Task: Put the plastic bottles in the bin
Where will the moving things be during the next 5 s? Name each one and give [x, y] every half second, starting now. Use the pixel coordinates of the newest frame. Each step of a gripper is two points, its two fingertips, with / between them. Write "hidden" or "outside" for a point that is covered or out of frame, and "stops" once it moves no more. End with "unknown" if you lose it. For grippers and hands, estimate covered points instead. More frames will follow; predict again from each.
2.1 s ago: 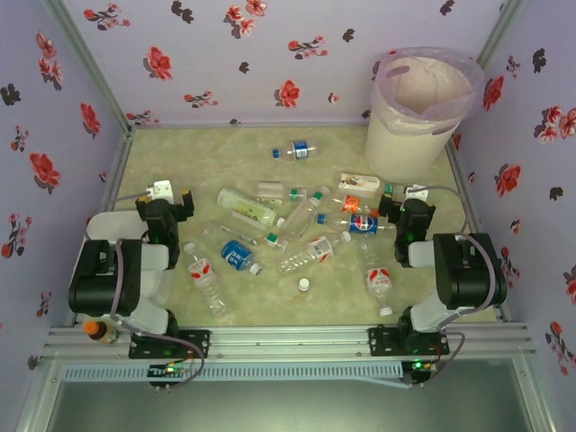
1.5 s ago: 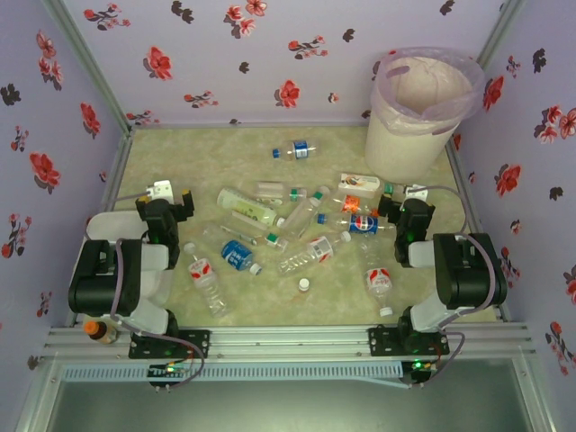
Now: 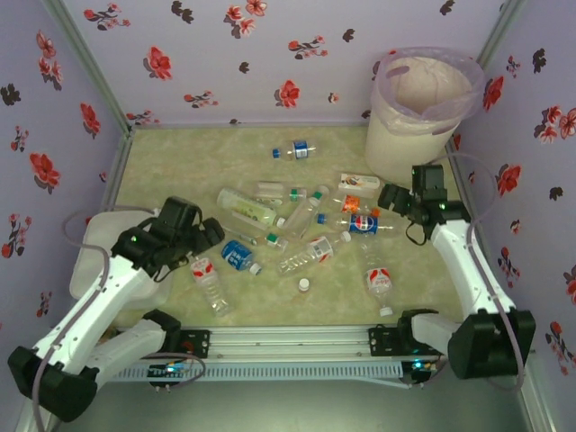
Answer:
clear water bottle with red label: [207, 280] [207, 280] [207, 278] [237, 186] [296, 181] [310, 175] [346, 140] [423, 72] [411, 99] hidden hidden
robot's left gripper: [185, 250]/[216, 232] [200, 307]/[229, 287] [213, 300]/[230, 288] [235, 225]/[253, 221] [284, 210]/[297, 217] [289, 208]/[302, 215] [253, 196]/[284, 197] [221, 237]/[249, 224] [220, 247]/[250, 231] [222, 265]/[252, 250] [228, 269]/[257, 253]
robot's right gripper: [388, 197]/[420, 209] [366, 188]/[398, 197] [364, 185]/[397, 193] [322, 170]/[346, 176] [302, 156]/[322, 162] [303, 159]/[313, 162] [364, 101]/[376, 104] [449, 29]/[462, 34] [418, 73]/[430, 75] [410, 84]/[441, 90] [435, 46]/[472, 58]

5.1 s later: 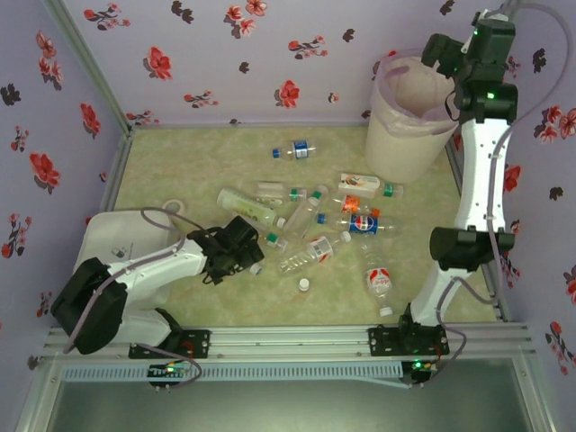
blue-label bottle with white cap: [231, 250] [224, 249] [209, 234] [232, 215] [264, 196] [288, 173] [364, 106] [434, 66] [422, 108] [421, 110] hidden
robot's left gripper: [227, 272]/[255, 256] [227, 273]/[246, 260] [219, 265]/[235, 254] [232, 213]/[251, 214] [259, 212]/[275, 218] [260, 210]/[280, 218] [251, 209]/[279, 218] [247, 216]/[276, 224] [252, 219]/[281, 230] [258, 221]/[287, 233] [247, 240]/[271, 220]
robot's right gripper: [436, 45]/[474, 59] [385, 101]/[419, 110] [351, 139]/[378, 142] [279, 171]/[296, 173] [265, 152]/[284, 155] [270, 151]/[283, 154] [376, 52]/[396, 56] [458, 16]/[483, 21] [425, 77]/[445, 81] [422, 78]/[453, 84] [426, 52]/[464, 62]

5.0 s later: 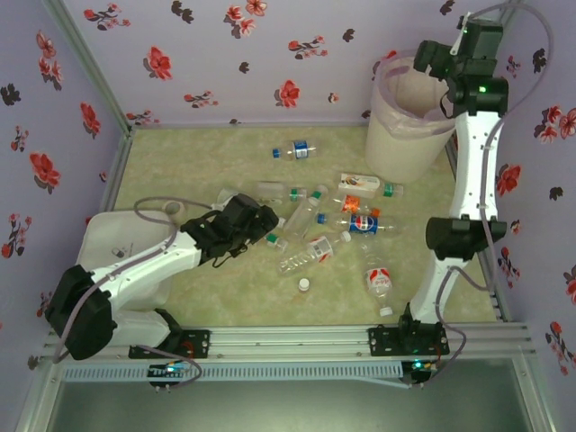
clear square bottle with green neck band: [252, 230] [252, 230] [253, 230] [243, 216] [231, 197] [252, 192] [273, 187] [283, 180] [359, 104] [418, 71] hidden
robot's left gripper: [247, 240]/[271, 220] [259, 252]/[272, 230] [265, 252]/[275, 234] [268, 245]/[274, 235] [244, 220]/[254, 212] [265, 207]/[275, 209] [277, 212]/[285, 216] [279, 212]/[287, 216] [257, 201]/[283, 208] [244, 214]/[273, 208] [248, 215]/[279, 209]
robot's right gripper: [426, 52]/[464, 62] [400, 64]/[438, 70] [399, 93]/[438, 98] [387, 137]/[421, 143] [364, 170]/[389, 178] [311, 156]/[323, 162] [284, 150]/[300, 157] [285, 151]/[292, 154] [357, 69]/[370, 71] [430, 18]/[448, 20] [410, 77]/[424, 79]

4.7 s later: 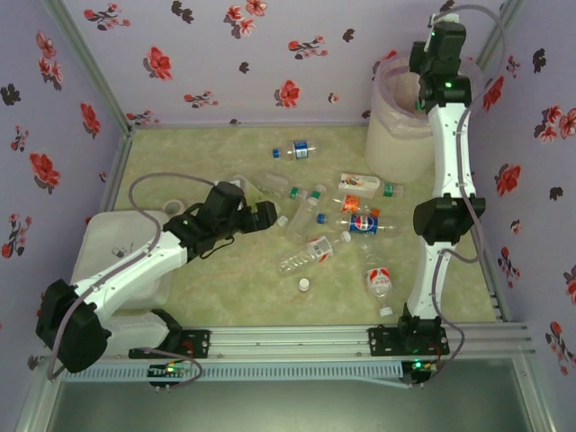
clear bottle with red and white label: [313, 253] [313, 253] [313, 253] [313, 253] [313, 253] [314, 251] [308, 235] [297, 210] [291, 192] [291, 187] [304, 161]
robot's left gripper: [242, 217]/[271, 211] [255, 218]/[286, 214] [269, 215]/[300, 223] [276, 228]/[302, 247] [283, 245]/[300, 265] [288, 251]/[303, 268] [291, 250]/[301, 262] [272, 218]/[285, 225] [274, 214]/[286, 218] [277, 210]/[288, 213] [268, 204]/[297, 210]
robot's right gripper: [421, 48]/[437, 49] [406, 89]/[420, 91] [407, 92]/[430, 98] [425, 68]/[460, 78] [419, 90]/[454, 104] [403, 145]/[436, 158] [392, 149]/[419, 165] [352, 149]/[366, 156] [295, 169]/[316, 177] [296, 164]/[306, 169] [306, 145]/[316, 148]

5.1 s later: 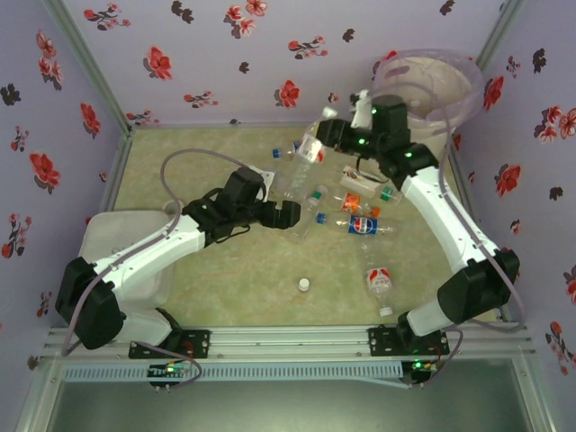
clear bottle with red and white label: [308, 155] [408, 66] [423, 80] [422, 96] [423, 107] stops
bottle with pale green label: [257, 200] [257, 200] [257, 200] [257, 200] [257, 200] [254, 200] [249, 202] [265, 186] [285, 191] [291, 182] [314, 162]
robot's left gripper: [267, 204]/[297, 210] [260, 210]/[289, 209] [256, 217]/[286, 213] [259, 221]/[288, 214] [257, 225]/[284, 211] [261, 224]/[282, 211] [259, 221]/[270, 215] [263, 212]/[275, 214] [278, 218]/[287, 223] [279, 218]/[287, 224] [267, 203]/[289, 213]
robot's right gripper: [317, 131]/[326, 134] [421, 44]/[436, 48] [430, 58]/[443, 61] [414, 87]/[430, 92] [417, 76]/[448, 88] [423, 69]/[456, 82] [371, 130]/[391, 139] [318, 155]/[332, 161] [279, 164]/[299, 171] [283, 161]/[296, 165] [311, 126]/[321, 129]

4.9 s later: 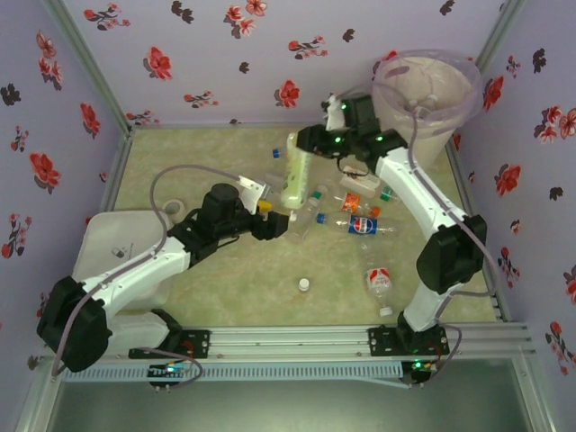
bottle with pale green label: [296, 175] [383, 113] [429, 87] [417, 103] [412, 107] stops
clear square bottle with green neck band: [305, 215] [305, 215] [305, 215] [305, 215] [305, 215] [305, 215] [302, 212] [286, 195] [285, 192] [292, 197] [311, 181]
robot's left gripper: [272, 206]/[290, 216] [257, 205]/[283, 211] [254, 210]/[280, 215] [266, 212]/[295, 220] [272, 216]/[301, 227] [285, 219]/[311, 234] [289, 227]/[303, 236] [278, 215]/[292, 223] [266, 217]/[279, 222] [278, 218]/[289, 224] [278, 215]/[295, 224]
robot's right gripper: [297, 142]/[306, 145] [436, 50]/[451, 54] [440, 45]/[454, 47] [416, 87]/[429, 89] [418, 87]/[449, 96] [433, 86]/[469, 99] [398, 144]/[421, 161] [369, 152]/[382, 165] [307, 164]/[323, 176] [294, 167]/[302, 172] [301, 164]/[309, 168]

